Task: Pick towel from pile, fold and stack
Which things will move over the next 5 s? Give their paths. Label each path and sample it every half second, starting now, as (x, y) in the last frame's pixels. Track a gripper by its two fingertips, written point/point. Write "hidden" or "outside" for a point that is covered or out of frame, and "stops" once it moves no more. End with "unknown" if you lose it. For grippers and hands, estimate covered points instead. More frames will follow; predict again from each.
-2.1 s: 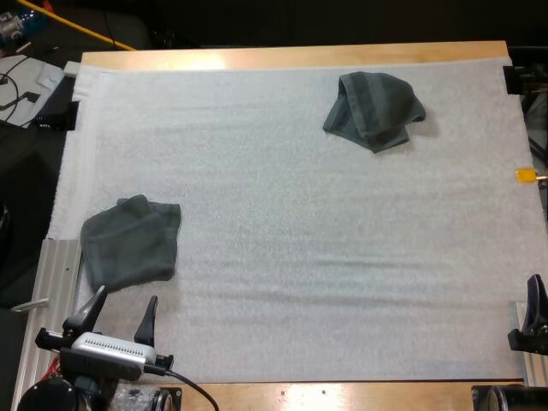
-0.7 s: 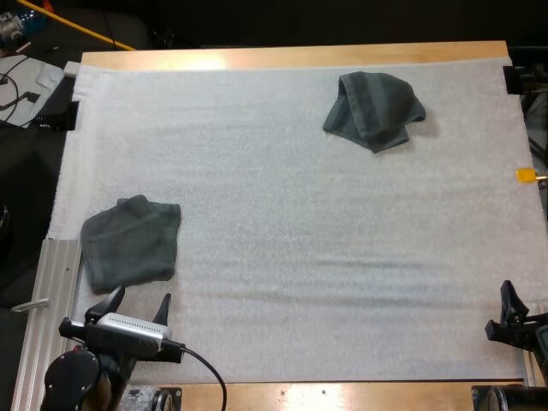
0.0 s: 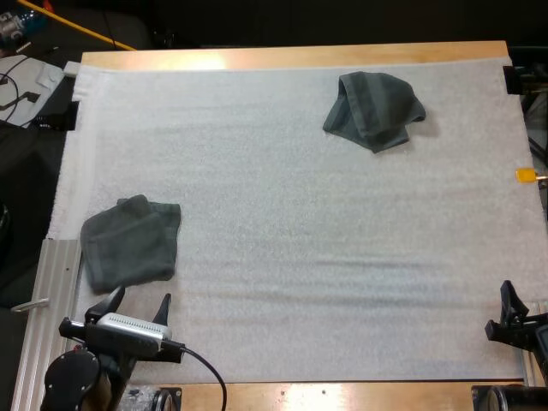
left gripper: (122, 287)/(169, 294) (122, 287)/(169, 294) (134, 281)/(180, 297) (147, 270)/(191, 292) (161, 258)/(203, 287) stops
right gripper: (507, 281)/(546, 278) (507, 281)/(546, 278) (511, 279)/(546, 274) (494, 247)/(532, 241) (476, 215)/(516, 209) (450, 175)/(483, 168) (414, 139)/(434, 125) (396, 125)/(406, 104) (387, 115)/(388, 93) (381, 108)/(386, 88) (371, 94)/(389, 83)

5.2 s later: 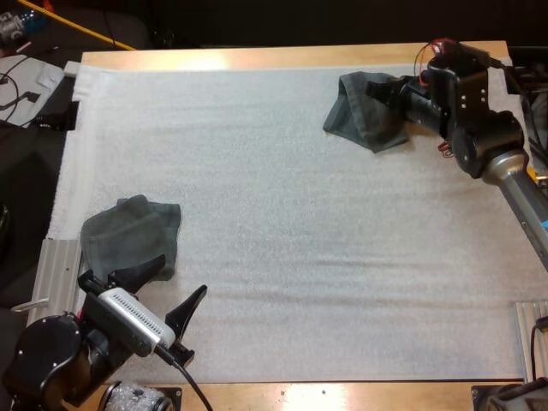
dark gray towel: (374, 110) (374, 110) (375, 108) (382, 98) (385, 97) (366, 148) (335, 213) (330, 213) (325, 213) stops
left gripper: (164, 256)/(205, 286) (164, 256)/(205, 286) (164, 256)/(205, 286) (164, 256)/(205, 286) (164, 256)/(205, 286) (164, 256)/(205, 286) (165, 257)/(206, 287) (165, 259)/(206, 289) (166, 260)/(206, 290) (168, 280)/(206, 307) (169, 288)/(207, 315)
right gripper: (367, 89)/(390, 80) (359, 105)/(384, 86) (352, 116)/(378, 88) (351, 107)/(377, 75) (350, 115)/(379, 74) (336, 181)/(367, 129) (313, 248)/(341, 194) (309, 244)/(334, 195) (305, 240)/(328, 195) (292, 248)/(313, 202) (289, 243)/(308, 198)

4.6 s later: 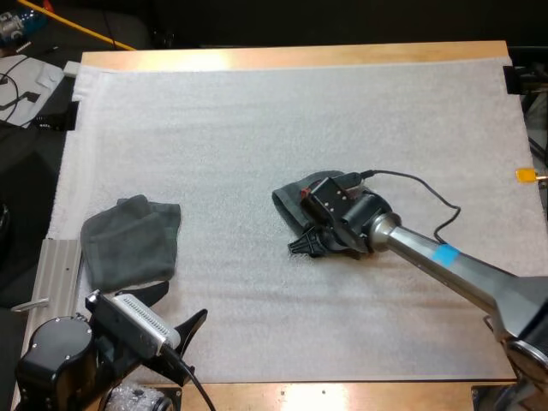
dark gray towel: (325, 213) (325, 213) (323, 200) (312, 171) (325, 222) (327, 234) stops
left gripper: (168, 283)/(206, 310) (170, 289)/(207, 317) (170, 289)/(207, 317) (170, 289)/(207, 317) (170, 289)/(207, 317) (170, 289)/(208, 317) (170, 292)/(207, 319) (170, 302)/(206, 328) stops
right gripper: (289, 248)/(310, 203) (289, 241)/(307, 197) (289, 218)/(305, 172) (284, 187)/(305, 135) (294, 233)/(314, 187) (305, 235)/(326, 191) (290, 285)/(311, 239) (287, 303)/(305, 258) (297, 304)/(315, 258) (308, 303)/(327, 256) (311, 305)/(330, 258)

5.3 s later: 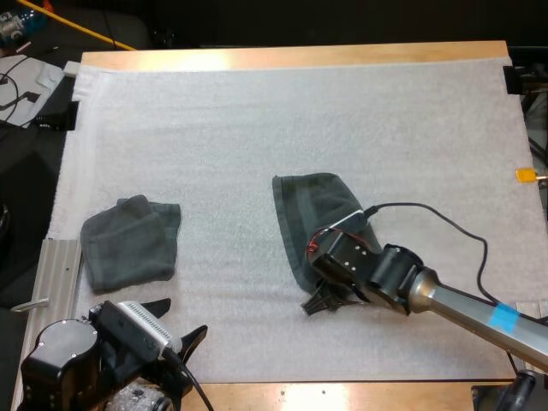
dark gray towel: (328, 236) (328, 236) (328, 236) (328, 236) (328, 236) (328, 236) (328, 238) (330, 246) stops
left gripper: (170, 301)/(206, 326) (169, 306)/(206, 332) (169, 309)/(205, 335) (170, 306)/(205, 332) (170, 305)/(205, 331) (170, 305)/(206, 332) (170, 305)/(207, 332) (176, 303)/(211, 330) (202, 284)/(230, 306) (227, 261)/(255, 280) (244, 240)/(273, 259)
right gripper: (304, 310)/(324, 263) (298, 312)/(316, 266) (299, 310)/(318, 264) (301, 308)/(320, 263) (299, 313)/(319, 268) (298, 317)/(319, 273) (304, 328)/(323, 281) (324, 375)/(338, 320) (329, 370)/(348, 319) (327, 365)/(349, 316) (326, 363)/(349, 314)

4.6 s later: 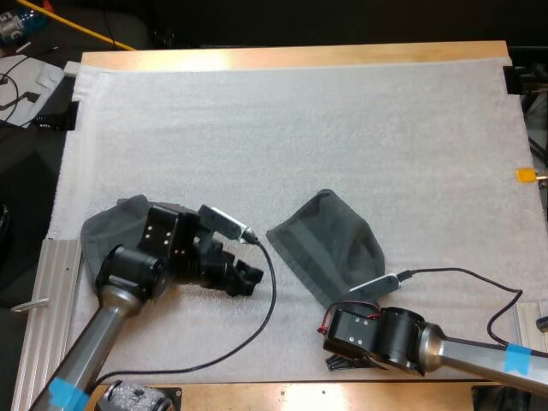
left gripper: (231, 256)/(260, 276) (247, 235)/(276, 255) (259, 218)/(288, 238) (265, 224)/(292, 245) (267, 225)/(293, 248) (266, 224)/(292, 246) (266, 223)/(292, 246) (267, 225)/(292, 248) (268, 225)/(293, 247) (271, 223)/(296, 245) (273, 218)/(295, 241)
right gripper: (327, 364)/(349, 315) (326, 362)/(349, 314) (325, 362)/(349, 314) (325, 361)/(349, 314) (325, 360)/(350, 313) (326, 358)/(351, 312) (326, 357)/(352, 312) (327, 357)/(353, 312) (327, 357)/(353, 312) (327, 357)/(353, 312) (331, 352)/(359, 308)

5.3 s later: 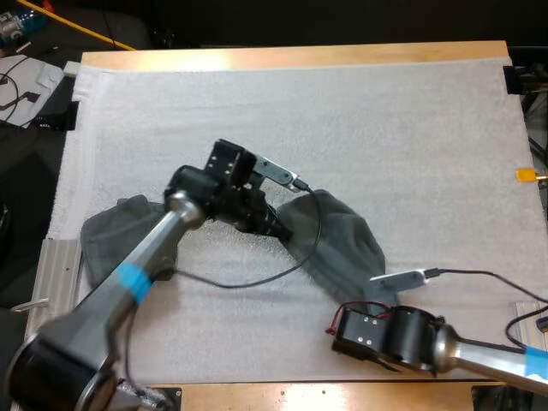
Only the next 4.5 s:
dark gray towel: (336, 253) (327, 256) (308, 275) (294, 289) (302, 283) (306, 261) (306, 255) (307, 254) (307, 257) (307, 259)
left gripper: (272, 211)/(291, 235) (254, 216)/(265, 253) (232, 248)/(241, 290) (216, 270)/(225, 313) (227, 243)/(240, 276) (239, 200)/(260, 223) (241, 186)/(260, 203) (238, 190)/(253, 204) (233, 206)/(243, 218) (227, 223)/(232, 235)
right gripper: (337, 346)/(369, 302) (359, 336)/(389, 287) (352, 333)/(377, 285) (346, 324)/(367, 279) (342, 286)/(366, 253) (343, 226)/(374, 212) (350, 198)/(379, 195) (350, 202)/(376, 198) (344, 227)/(367, 215) (334, 251)/(358, 231)

